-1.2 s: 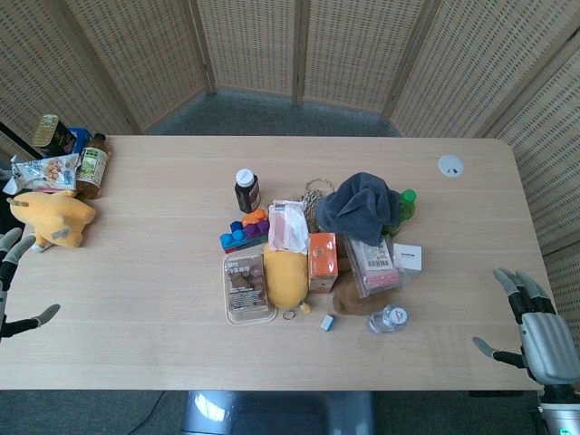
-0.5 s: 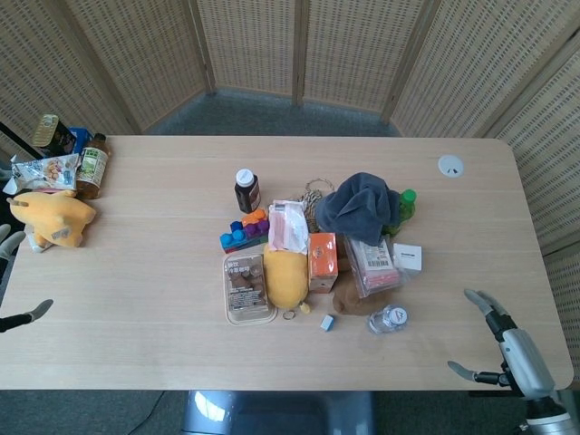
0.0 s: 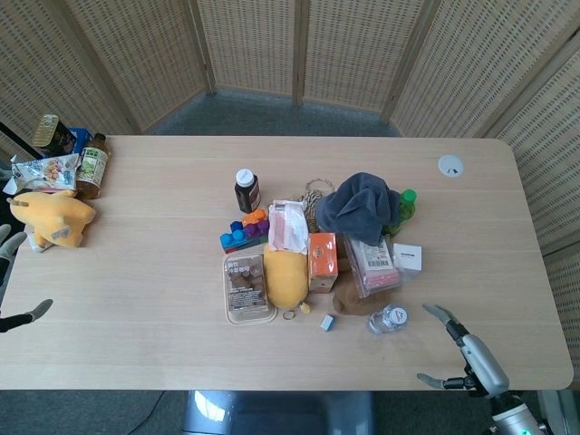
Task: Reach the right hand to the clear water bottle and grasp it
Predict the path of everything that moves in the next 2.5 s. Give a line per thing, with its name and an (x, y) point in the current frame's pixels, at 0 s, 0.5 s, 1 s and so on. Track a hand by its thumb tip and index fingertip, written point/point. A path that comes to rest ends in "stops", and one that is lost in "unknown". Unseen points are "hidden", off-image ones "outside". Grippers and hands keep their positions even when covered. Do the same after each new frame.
right robot hand: (417, 374)/(422, 304) (396, 355)/(405, 290) (383, 345)/(397, 282) (375, 337)/(388, 294) (376, 332)/(387, 313) (377, 320)/(392, 304)

